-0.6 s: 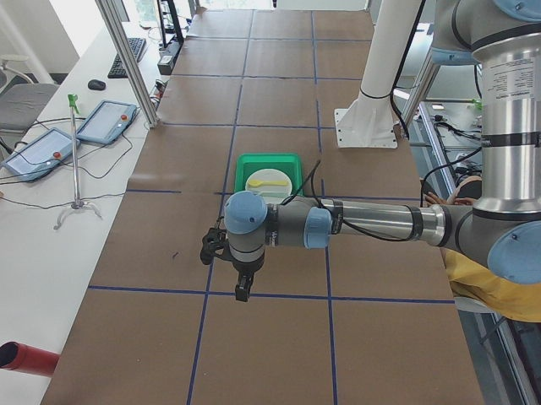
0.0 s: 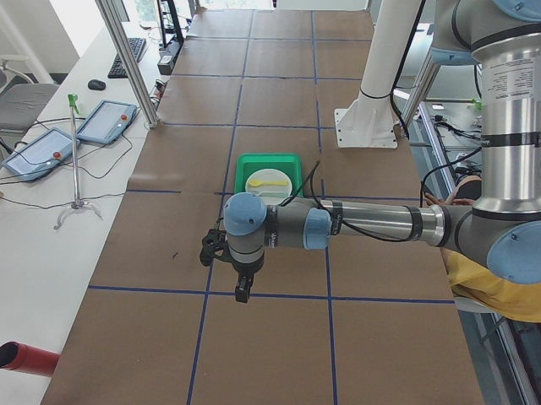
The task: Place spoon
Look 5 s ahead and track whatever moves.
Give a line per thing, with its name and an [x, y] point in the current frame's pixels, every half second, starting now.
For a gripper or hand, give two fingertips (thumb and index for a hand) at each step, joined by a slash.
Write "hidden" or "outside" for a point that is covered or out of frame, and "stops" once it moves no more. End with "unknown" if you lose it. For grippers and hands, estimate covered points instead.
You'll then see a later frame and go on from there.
yellow plastic spoon: [267, 182] [267, 182] [267, 182] [267, 182] [267, 182] [267, 182] [267, 182] [267, 182] [267, 178] [266, 171] [268, 166]
robot gripper: [242, 302]/[243, 295] [245, 261]/[245, 255] [247, 220]/[248, 215] [251, 189]/[252, 184] [259, 186]/[260, 182] [263, 186]/[263, 182] [264, 186]/[264, 183] [265, 186]/[265, 183] [264, 181]/[264, 179] [264, 173]/[264, 170] [267, 167]/[267, 165]
human hand on the left: [429, 194]/[423, 197] [438, 197]/[433, 201] [447, 200]/[443, 205] [454, 202]/[451, 207] stops

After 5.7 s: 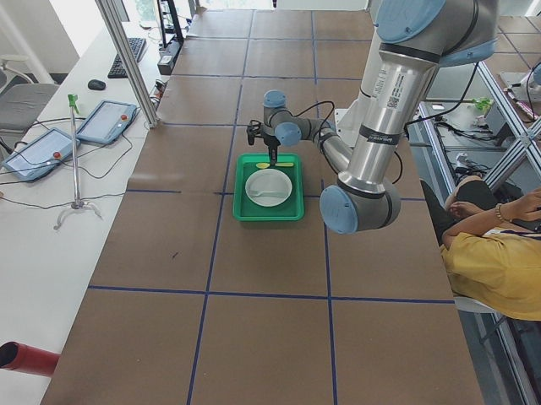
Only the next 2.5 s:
robot gripper: [273, 166]/[273, 163] [254, 199]/[255, 194] [235, 231]/[236, 226] [236, 273]/[238, 267] [249, 304]/[250, 297] [251, 307]/[252, 300]
human hand on the left: [454, 203]/[450, 208] outside outside outside [440, 197]/[431, 201] [440, 197]/[431, 201]

